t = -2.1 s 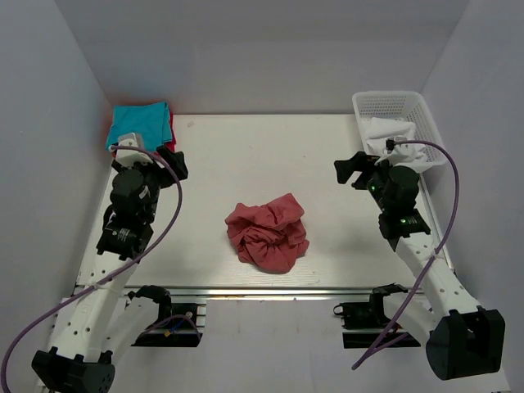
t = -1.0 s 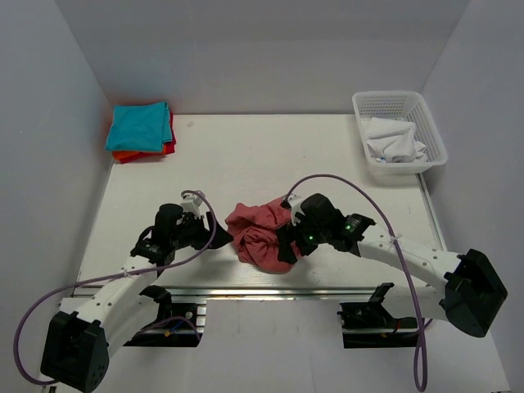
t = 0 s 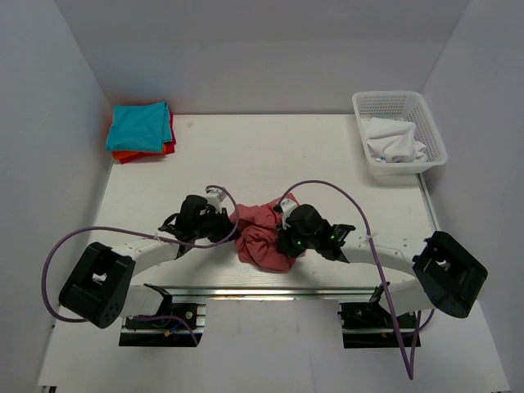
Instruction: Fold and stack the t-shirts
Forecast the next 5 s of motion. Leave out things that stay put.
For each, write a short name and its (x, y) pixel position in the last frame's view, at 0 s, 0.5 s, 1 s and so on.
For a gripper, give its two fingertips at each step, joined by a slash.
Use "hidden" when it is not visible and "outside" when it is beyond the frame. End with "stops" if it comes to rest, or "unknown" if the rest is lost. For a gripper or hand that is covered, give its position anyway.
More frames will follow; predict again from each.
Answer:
salmon red t-shirt: (266, 233) (267, 209) (280, 185) (278, 162) (263, 156) (254, 177) (257, 184) (260, 192) (263, 193) (268, 183) (270, 173)
robot's left gripper: (240, 234)/(240, 234) (220, 190)/(220, 190) (189, 167)/(189, 167) (169, 128)/(169, 128) (122, 96)/(122, 96) (96, 141)/(96, 141) (112, 158)/(112, 158) (164, 153)/(164, 153) (176, 145)/(176, 145) (189, 123)/(189, 123) (188, 122)/(209, 114)
robot's right gripper: (277, 249)/(277, 249) (312, 204)/(312, 204) (360, 168)/(360, 168) (370, 127)/(370, 127) (382, 92)/(382, 92) (385, 138)/(385, 138) (358, 171)/(358, 171) (321, 160)/(321, 160) (322, 144)/(322, 144) (321, 125)/(321, 125) (309, 113)/(331, 108)

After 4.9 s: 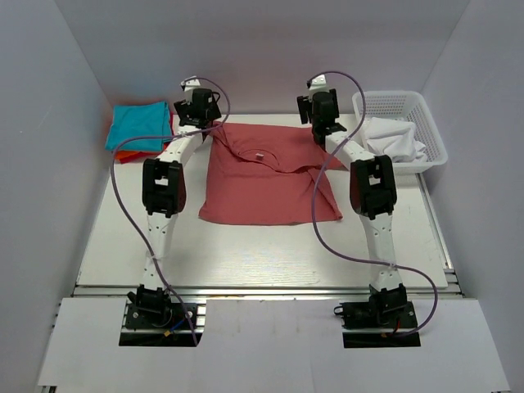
salmon red t-shirt: (270, 173) (270, 173) (270, 173) (270, 174) (264, 190) (255, 193) (254, 193) (254, 193) (254, 192) (255, 190) (261, 189)
robot's left gripper: (189, 119)/(210, 111) (192, 127)/(216, 121) (219, 183)/(241, 179) (215, 203)/(237, 198) (199, 180)/(222, 174) (217, 153)/(238, 150) (193, 157)/(216, 151) (190, 185)/(214, 177) (211, 200)/(233, 194) (209, 200)/(231, 194) (199, 202)/(222, 195)
robot's right gripper: (308, 110)/(329, 106) (309, 126)/(333, 123) (297, 194)/(318, 192) (296, 212)/(317, 210) (260, 270)/(275, 254) (218, 278)/(224, 256) (232, 214)/(251, 197) (252, 220)/(266, 205) (261, 208)/(261, 208) (301, 187)/(301, 187) (353, 197)/(353, 197)

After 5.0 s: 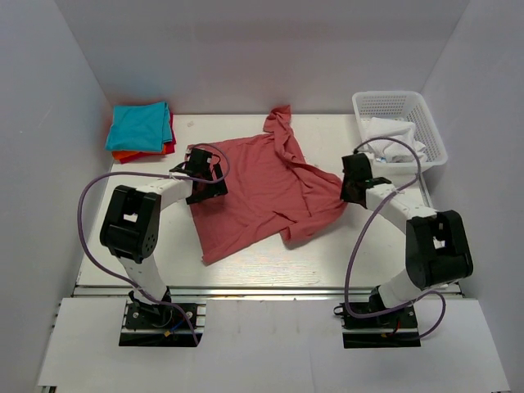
salmon red t-shirt: (261, 188) (265, 199) (260, 201) (260, 201) (259, 200) (259, 193) (263, 184) (268, 178) stops
robot's left gripper: (199, 202)/(222, 195) (189, 208)/(213, 202) (178, 210)/(202, 203) (187, 183)/(211, 177) (188, 184)/(211, 179) (191, 167)/(214, 164) (192, 157)/(215, 157) (195, 149)/(217, 151) (200, 139)/(223, 141) (188, 193)/(213, 189) (191, 199)/(215, 194)
robot's right gripper: (350, 196)/(350, 196) (371, 212)/(374, 213) (351, 198)/(369, 201) (297, 167)/(312, 162) (279, 152)/(288, 149) (292, 141)/(292, 141) (314, 119)/(314, 119) (337, 118)/(337, 118) (299, 109)/(320, 102) (285, 203)/(307, 196) (294, 225)/(306, 222)

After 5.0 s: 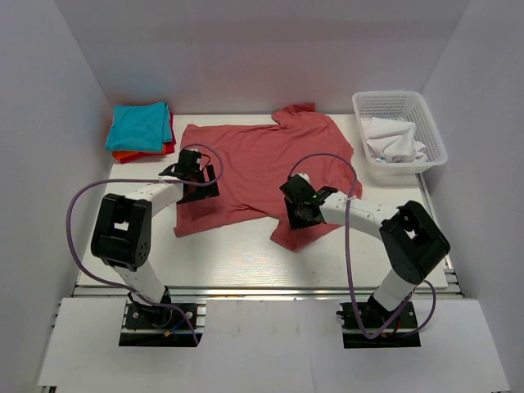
salmon red t-shirt: (269, 176) (269, 176) (269, 176) (270, 179) (271, 189) (271, 192) (271, 192) (271, 192) (271, 190) (273, 182) (274, 178)
robot's left gripper: (191, 199)/(215, 194) (189, 202)/(213, 197) (189, 202)/(213, 197) (188, 202)/(211, 196) (186, 204)/(210, 198) (184, 205)/(208, 199) (184, 193)/(209, 187) (181, 194)/(206, 189) (193, 158)/(216, 154) (190, 150)/(211, 144) (193, 145)/(214, 139)
robot's right gripper: (295, 225)/(307, 223) (294, 229)/(310, 226) (295, 234)/(305, 231) (327, 248)/(327, 248) (337, 265)/(344, 268) (326, 243)/(353, 251) (320, 237)/(345, 245) (322, 225)/(347, 233) (317, 180)/(339, 186) (320, 153)/(341, 158) (317, 149)/(338, 152)

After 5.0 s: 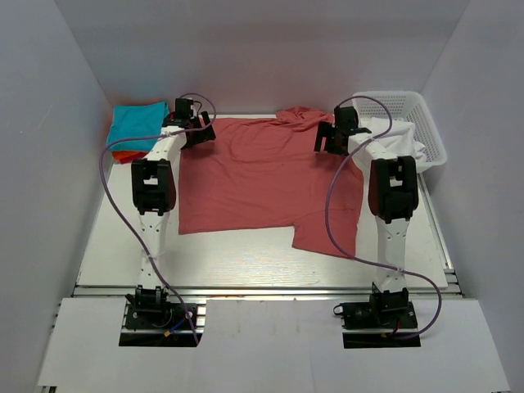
salmon red t-shirt: (274, 178) (274, 178) (274, 178) (274, 178) (274, 178) (275, 178) (277, 184) (276, 185) (274, 175) (274, 167) (273, 165)
robot's left gripper: (193, 145)/(214, 139) (174, 192)/(197, 181) (173, 236)/(192, 225) (184, 231)/(184, 231) (182, 231)/(182, 231) (182, 231)/(182, 231) (182, 242)/(182, 242) (185, 232)/(185, 232) (183, 198)/(183, 198) (180, 184)/(180, 184) (175, 182)/(185, 175)
robot's right gripper: (317, 149)/(338, 152) (315, 166)/(339, 170) (326, 188)/(350, 195) (335, 201)/(359, 209) (331, 246)/(356, 253) (339, 249)/(346, 251) (347, 261)/(347, 261) (338, 247)/(338, 247) (337, 195)/(337, 195) (340, 168)/(340, 168) (331, 152)/(337, 155)

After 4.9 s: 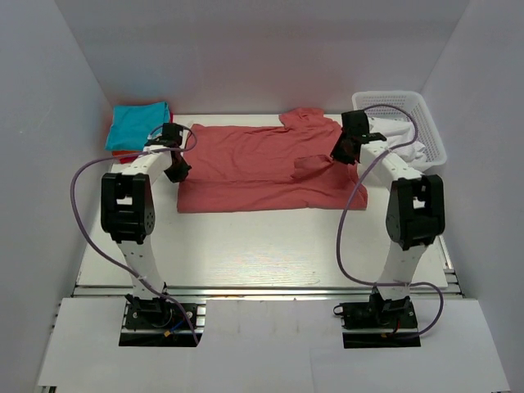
salmon red t-shirt: (273, 165) (273, 165) (273, 165) (274, 177) (273, 201) (273, 212) stops
robot's left gripper: (181, 180)/(181, 180) (171, 175)/(192, 163) (191, 191)/(212, 182) (186, 217)/(207, 206) (176, 218)/(198, 205) (171, 170)/(193, 160) (180, 171)/(189, 167) (185, 170)/(185, 170) stops
robot's right gripper: (336, 158)/(336, 158) (320, 153)/(342, 160) (316, 180)/(338, 186) (321, 212)/(342, 220) (320, 214)/(343, 218) (307, 176)/(330, 181) (306, 168)/(329, 173) (305, 140)/(327, 144) (311, 139)/(331, 144) (316, 140)/(325, 142) (320, 145)/(320, 145)

